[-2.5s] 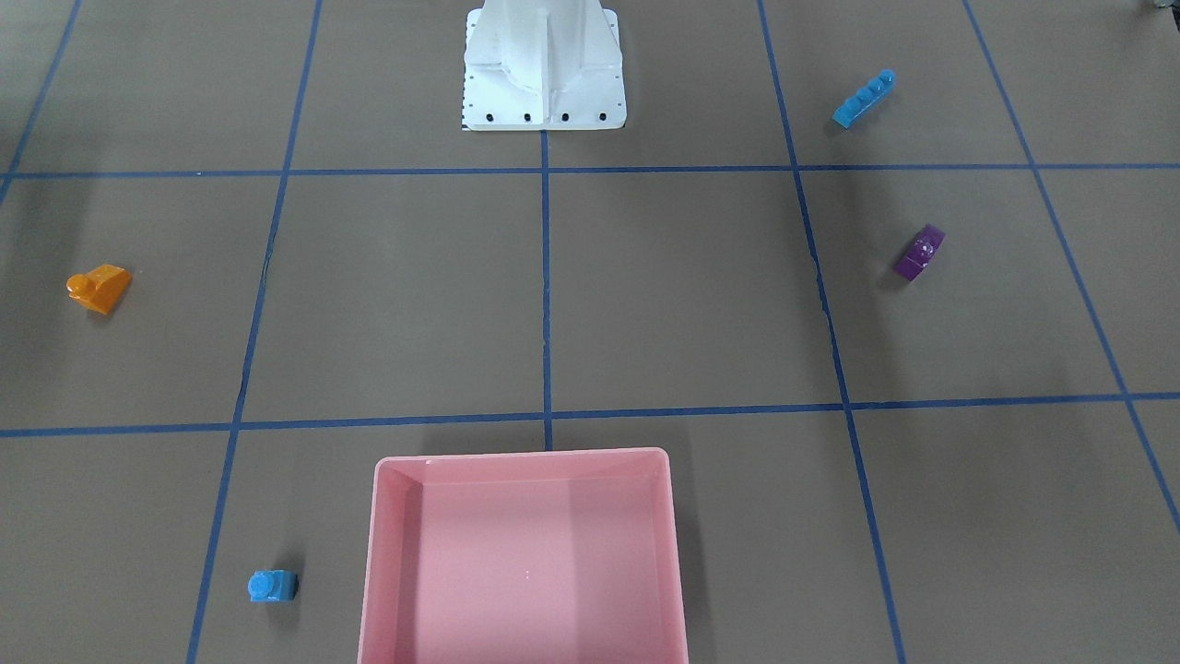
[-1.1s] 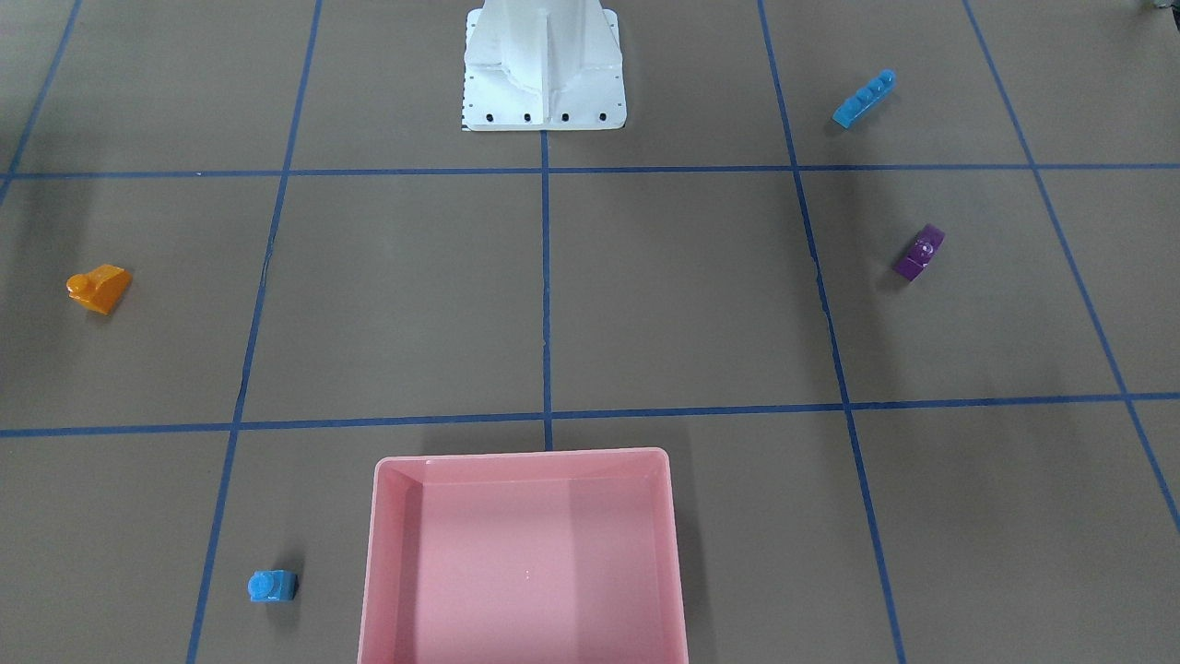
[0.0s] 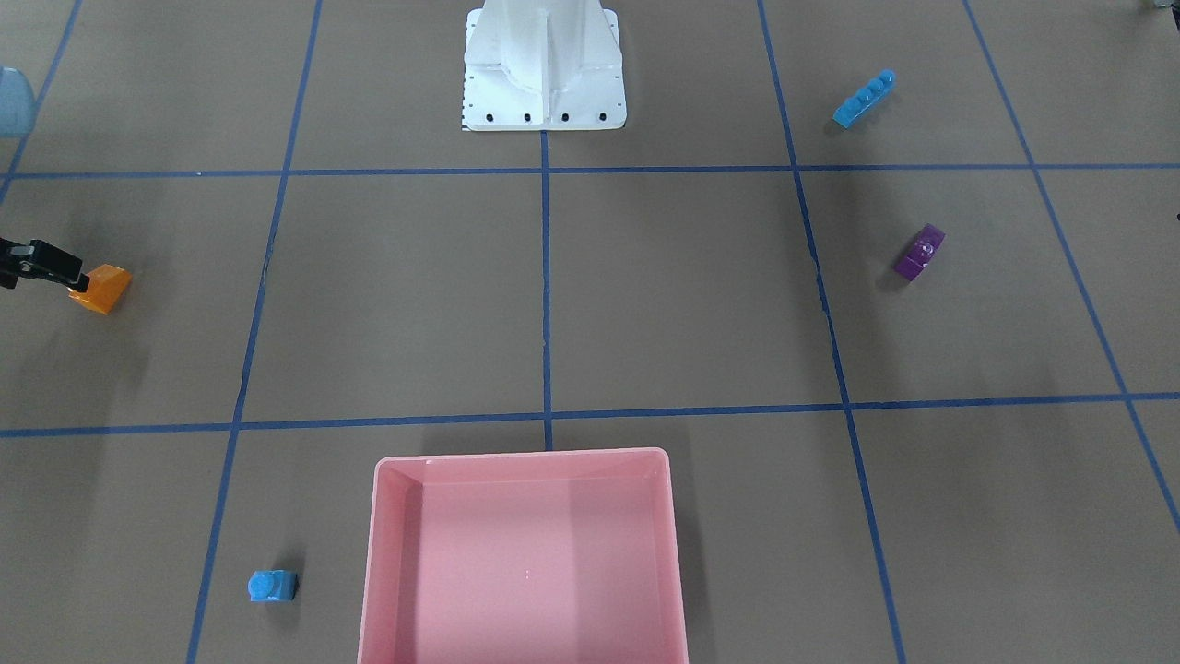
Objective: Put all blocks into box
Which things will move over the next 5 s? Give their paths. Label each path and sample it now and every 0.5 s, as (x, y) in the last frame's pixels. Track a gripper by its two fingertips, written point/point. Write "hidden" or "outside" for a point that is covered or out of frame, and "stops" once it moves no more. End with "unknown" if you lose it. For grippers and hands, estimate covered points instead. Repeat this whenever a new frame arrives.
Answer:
orange block: (100, 288) (100, 288) (100, 288) (113, 300) (172, 352) (230, 403) (313, 464) (404, 528) (427, 540) stops
robot's left gripper: outside outside outside outside outside/(1127, 231) (1073, 246)/(1012, 231) (974, 246)/(917, 223) (961, 258)/(906, 229) (958, 266)/(904, 234) (950, 273)/(897, 240) (939, 271)/(900, 247)
robot's right gripper: (84, 284)/(18, 281) (106, 289)/(42, 284) (118, 292)/(56, 287) (120, 292)/(80, 286) (144, 314)/(121, 311) (230, 395)/(204, 392) (347, 482)/(317, 478) (429, 535)/(398, 531) (468, 544)/(439, 539) (485, 549)/(421, 538) (437, 587)/(354, 571)

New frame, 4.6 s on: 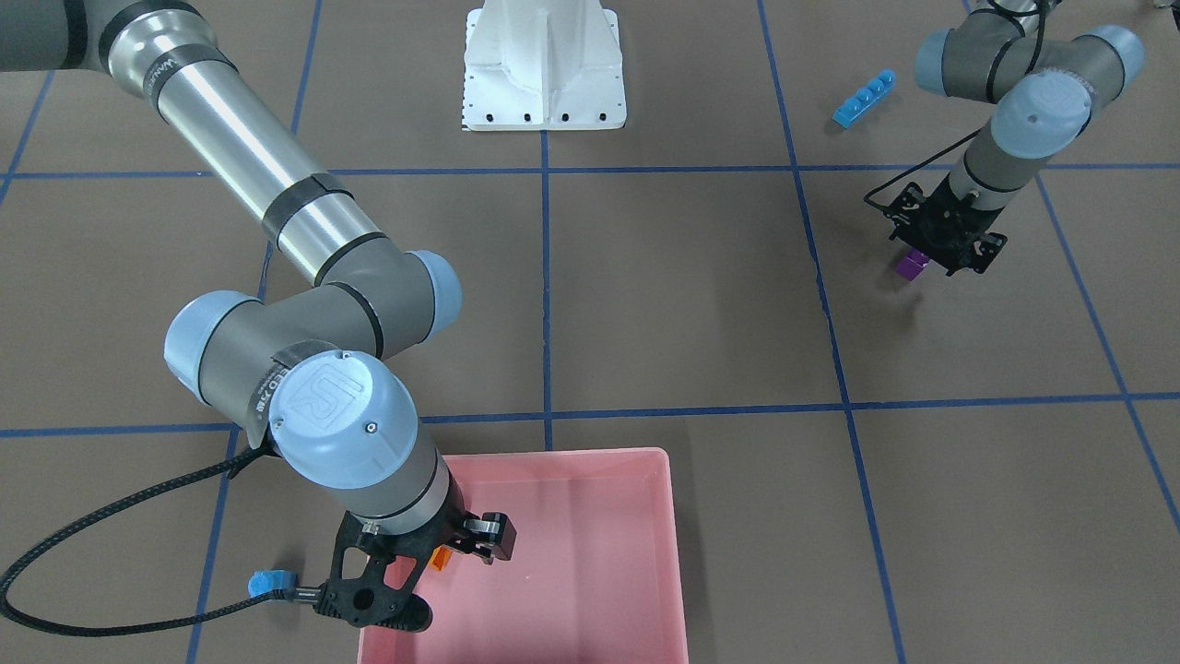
small blue block: (271, 587) hidden hidden hidden (271, 587) (262, 601) (250, 618) (271, 618) (350, 589) (429, 559) (486, 540)
purple block: (918, 253) (913, 260) (908, 268) (847, 310) (771, 363) (712, 439) (656, 520) (620, 571) (622, 568) stops
robot's left gripper: (949, 273)/(896, 241) (937, 270)/(901, 248) (916, 272)/(896, 260) (872, 321)/(846, 313) (793, 368)/(764, 363) (692, 459)/(661, 458) (652, 541)/(617, 541) (669, 530)/(581, 530) (749, 422)/(661, 415) (883, 273)/(811, 258) (917, 168)/(856, 151)
robot's right gripper: (485, 553)/(414, 540) (425, 592)/(341, 576) (345, 603)/(262, 588) (288, 605)/(206, 596) (296, 590)/(217, 584) (306, 582)/(233, 576) (291, 587)/(261, 585) (278, 652)/(245, 647) (424, 617)/(392, 608) (493, 552)/(463, 546) (507, 543)/(467, 535)

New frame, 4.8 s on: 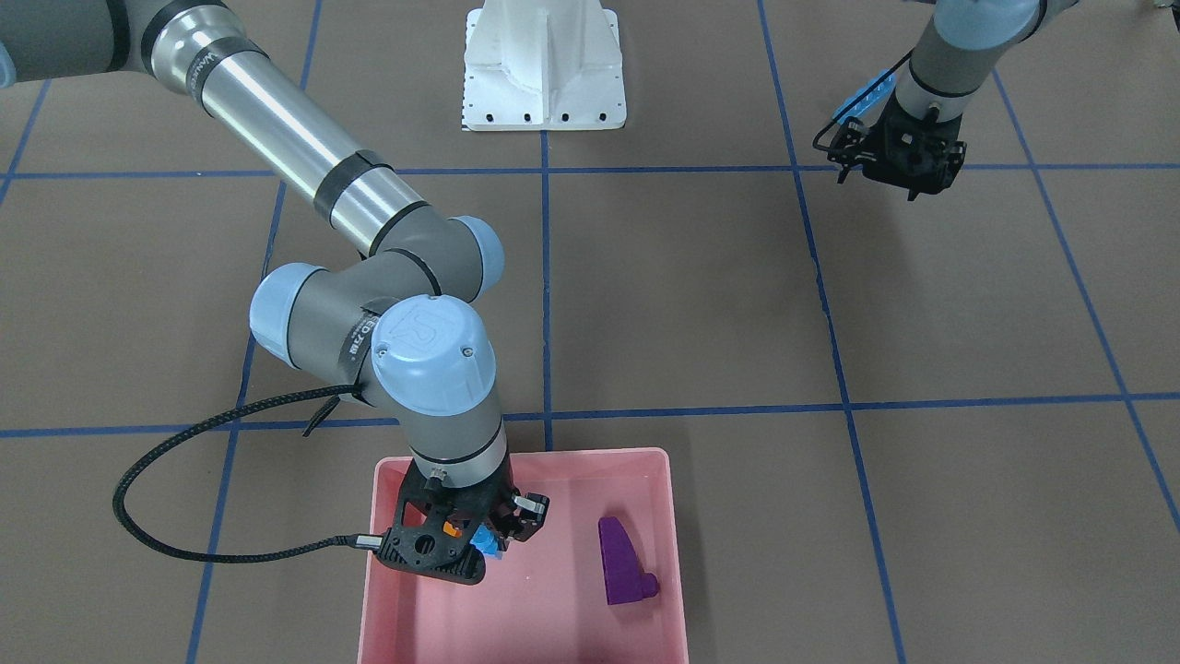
small blue block: (483, 539) (492, 544) (502, 549) stops
long blue block: (863, 98) (863, 98) (863, 98) (863, 98) (863, 98) (852, 99) (833, 102) (796, 170) (748, 276) (684, 409) (639, 501)
robot's left gripper: (909, 194)/(845, 178) (913, 130)/(859, 110) (891, 101)/(845, 75) (887, 108)/(845, 81) (881, 114)/(844, 89) (865, 101)/(849, 90) (841, 95)/(823, 85) (804, 173)/(782, 164) (764, 278)/(738, 272) (685, 405)/(654, 404) (647, 522)/(614, 527)
robot's right gripper: (502, 541)/(473, 535) (508, 560)/(424, 543) (432, 573)/(340, 552) (245, 559)/(159, 540) (149, 492)/(70, 482) (125, 472)/(49, 462) (47, 372)/outside outside outside outside outside

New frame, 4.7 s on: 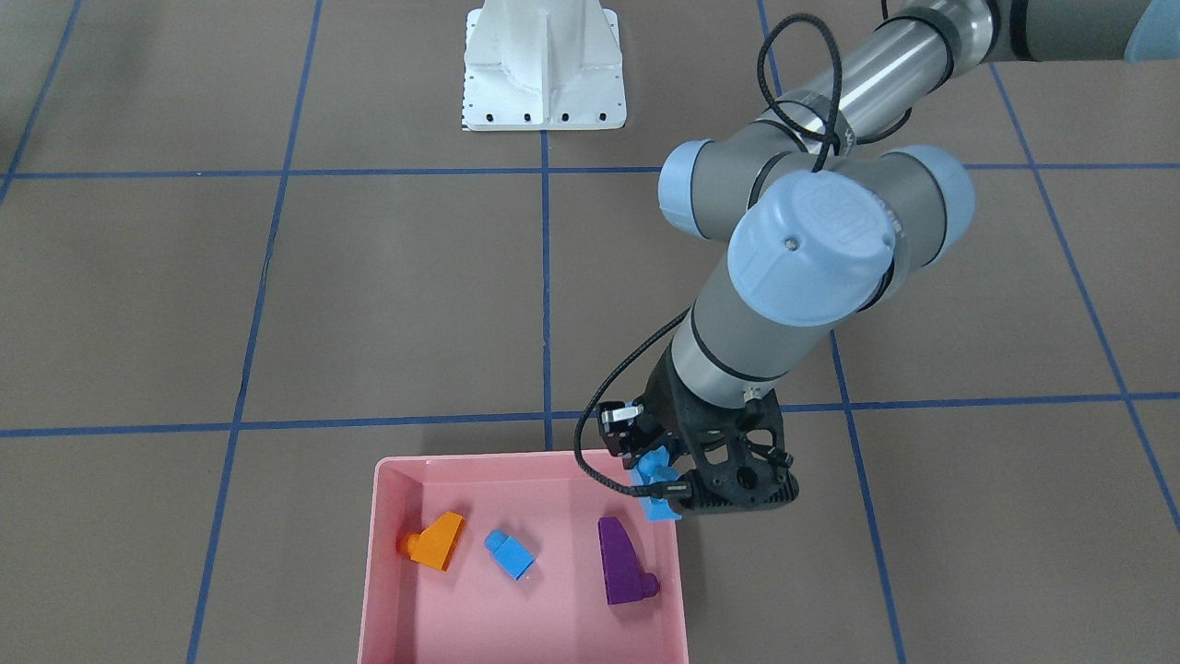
long blue block: (655, 469) (628, 523) (601, 578) (588, 605) stops
green block: hidden hidden hidden hidden hidden hidden hidden hidden hidden (189, 463) (339, 510)
robot's left gripper: (662, 463)/(630, 465) (646, 555)/(613, 561) (635, 584)/(596, 592) (653, 575)/(558, 591) (648, 575)/(552, 590) (646, 574)/(550, 589) (652, 573)/(556, 587) (721, 547)/(622, 548) (962, 543)/(863, 525) outside/(1143, 467) outside
robot's right gripper: outside outside outside outside outside outside outside outside outside (245, 483)/(211, 483) (429, 531)/(397, 529)

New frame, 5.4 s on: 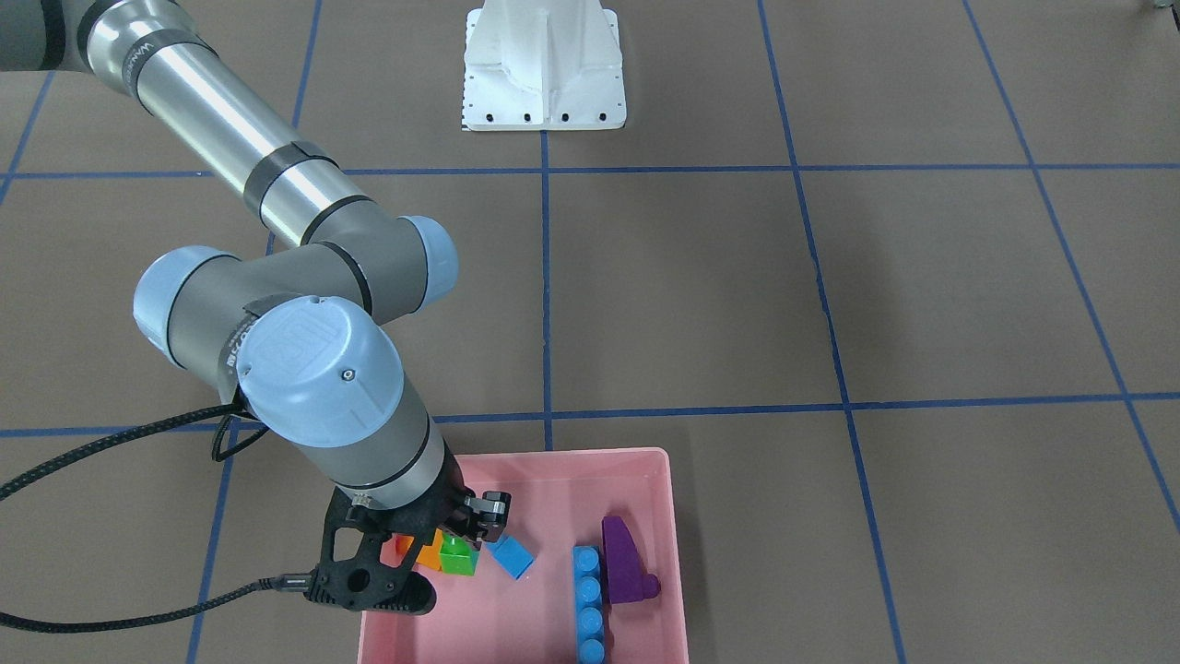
small blue block: (509, 553) (522, 555) (535, 557) stops
robot's right gripper: (474, 538)/(433, 535) (328, 513)/(243, 501) outside outside outside outside outside outside outside stops

